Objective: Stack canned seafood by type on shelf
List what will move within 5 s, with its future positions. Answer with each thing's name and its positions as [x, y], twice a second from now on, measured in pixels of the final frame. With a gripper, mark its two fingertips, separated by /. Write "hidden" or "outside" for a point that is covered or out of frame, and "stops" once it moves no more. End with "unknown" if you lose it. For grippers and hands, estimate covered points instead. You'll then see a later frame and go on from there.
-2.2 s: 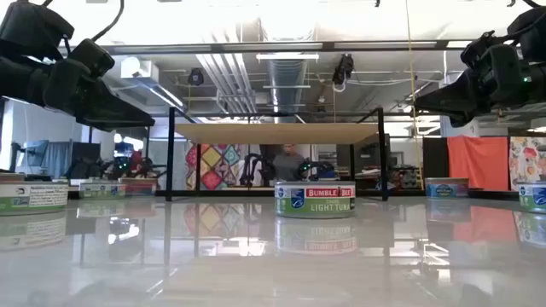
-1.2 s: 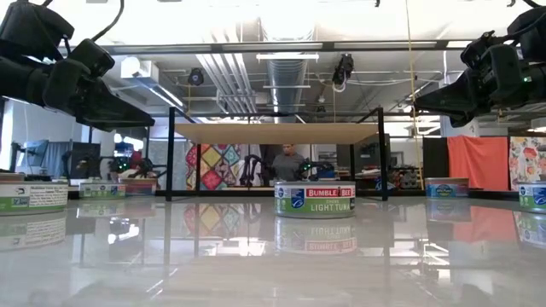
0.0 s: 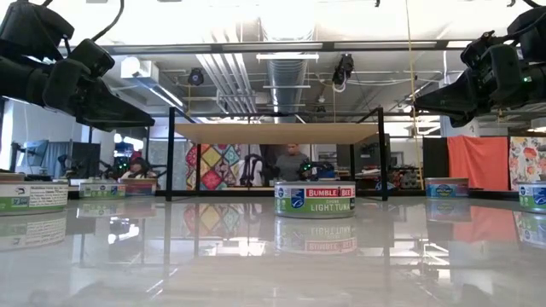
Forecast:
robot's left gripper: [154, 123]/[150, 120] [154, 123]/[150, 120] [154, 123]/[150, 120] [154, 123]/[150, 120] [154, 123]/[150, 120] [154, 123]/[150, 120] [154, 123]/[150, 120] [155, 121]/[151, 116] [157, 43]/[145, 22] outside [273, 22]/[272, 1]
robot's right gripper: [416, 115]/[415, 116] [416, 115]/[415, 116] [416, 115]/[415, 116] [414, 109]/[414, 110] [406, 76]/[405, 78] [400, 58]/[398, 61] [374, 65]/[361, 82] [337, 90]/[321, 107] [353, 74]/[328, 89] [379, 100]/[349, 114] [389, 112]/[358, 128]

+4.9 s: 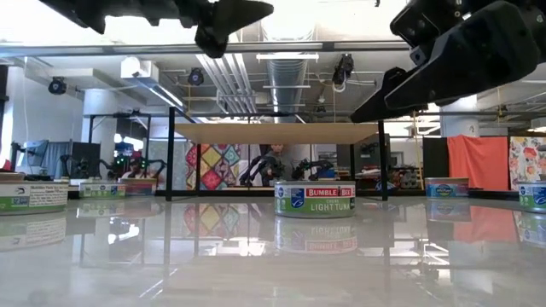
green Bumble Bee tuna can: [315, 200] [315, 200] [315, 200] [315, 200] [313, 200] [308, 199] [308, 199] [308, 199] [310, 191] [311, 145] [318, 76]
robot's left gripper: [274, 10]/outside [276, 67]/[279, 47] [257, 105]/[268, 90] [242, 144]/[254, 136] [241, 212]/[253, 215] [250, 215]/[263, 220] [250, 214]/[264, 219] [254, 211]/[268, 215] [259, 205]/[275, 208] [233, 176]/[246, 175] [249, 113]/[268, 108]
robot's right gripper: [386, 106]/[354, 120] [395, 158]/[364, 164] [389, 167]/[359, 176] [376, 185]/[351, 187] [344, 214]/[326, 210] [326, 212]/[312, 206] [323, 212]/[310, 205] [318, 208]/[307, 203] [316, 205]/[305, 201] [336, 132]/[320, 143] [318, 84]/[323, 88]

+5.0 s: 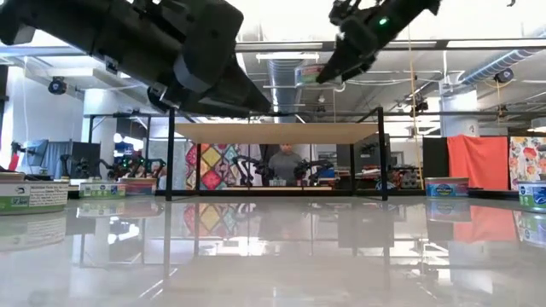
green Bumble Bee tuna can: [318, 76] [316, 116] [324, 120] [333, 118] [336, 121] [336, 121] [332, 123] [328, 125] stops
green Bumble Bee tuna can: [543, 197] [543, 197] [543, 197] [543, 197] [543, 197] [543, 197] [543, 197] [543, 197] [543, 197] [543, 197] [515, 198]
robot's left gripper: [249, 113]/[268, 108] [243, 100]/[260, 93] [240, 105]/[258, 97] [242, 102]/[260, 93] [250, 86]/[269, 75] [250, 87]/[270, 75] [252, 82]/[272, 70] [257, 79]/[276, 65] [269, 60]/[289, 42] [281, 45]/[300, 21] [281, 43]/[301, 18]
robot's right gripper: [318, 84]/[323, 88] [319, 120]/[322, 122] [328, 127]/[330, 128] [344, 123]/[344, 124] [342, 122]/[342, 120] [337, 104]/[339, 100] [331, 125]/[334, 116] [326, 121]/[330, 111] [357, 52]/[361, 65] [499, 100]/[491, 104] outside/[544, 171]

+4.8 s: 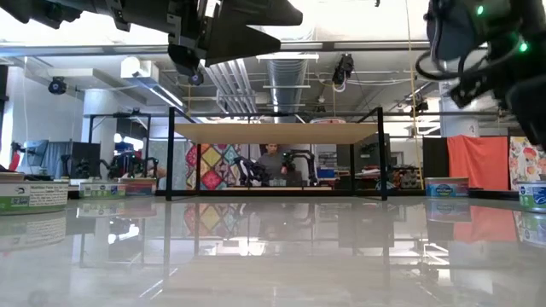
green Bumble Bee tuna can: [543, 197] [473, 199] [417, 200] [417, 200] [399, 200] [399, 200] [393, 200] [387, 193] [365, 145] [337, 91] [332, 103]
robot's left gripper: [281, 43]/[301, 19] [281, 42]/[301, 17] [273, 43]/[289, 19] [289, 129]/[307, 119] [310, 174]/[328, 167] [322, 190]/[343, 186] [348, 211]/[373, 212] [347, 210]/[372, 210] [274, 142]/[291, 140] [236, 54]/[255, 46] [239, 58]/[257, 50]
robot's right gripper: outside/[544, 147] [535, 190]/[506, 176] [438, 119]/[403, 132] [511, 201]/[473, 191] [436, 186]/[414, 166] [455, 192]/[418, 192] [402, 220]/[381, 208] [395, 212]/[376, 202] [378, 147]/[367, 149] [323, 81]/[332, 78] [322, 122]/[331, 115]

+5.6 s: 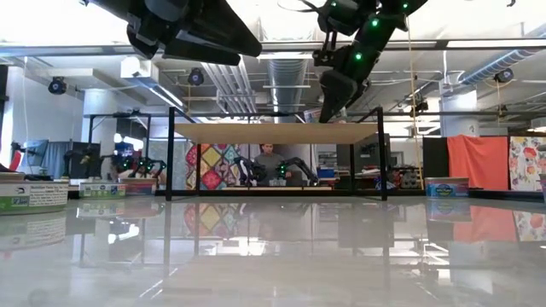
robot's left gripper: [241, 59]/[260, 51] [242, 60]/[261, 51] [242, 60]/[261, 52] [242, 60]/[261, 52] [237, 50]/[259, 43] [287, 66]/[306, 58] [288, 64]/[301, 60] [307, 67]/[316, 59] [303, 90]/[312, 87] [317, 100]/[321, 99] [332, 101]/[332, 101]
robot's right gripper: [323, 125]/[334, 119] [323, 124]/[335, 119] [319, 117]/[330, 111] [323, 120]/[334, 118] [335, 123]/[343, 122] [336, 123]/[342, 121] [336, 122]/[341, 121] [329, 119]/[335, 118] [318, 120]/[327, 119] stops

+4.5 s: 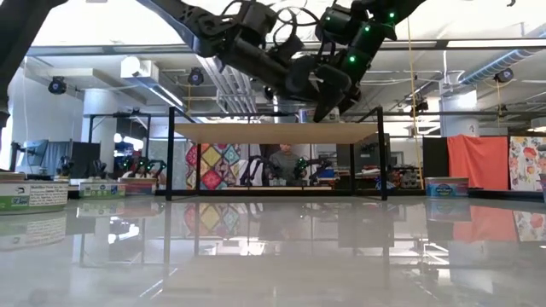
green Bumble Bee tuna can: [319, 116] [319, 116] [324, 117] [325, 117] [325, 117] [325, 118] [328, 118] [331, 118] stops
robot's left gripper: [318, 98]/[322, 97] [334, 103]/[334, 103] [338, 109]/[338, 109] [337, 113]/[337, 113] [337, 112]/[337, 112] [337, 73]/[337, 73] [286, 42]/[286, 42] [246, 44]/[246, 44] [233, 49]/[233, 49] stops
robot's right gripper: [316, 121]/[326, 123] [316, 121]/[326, 124] [322, 122]/[330, 125] [327, 119]/[335, 123] [332, 105]/[338, 109] [335, 84]/[342, 90] [319, 97]/[327, 101] [320, 112]/[324, 113] [326, 103]/[327, 103] [322, 113]/[325, 113] [316, 125]/[318, 125]

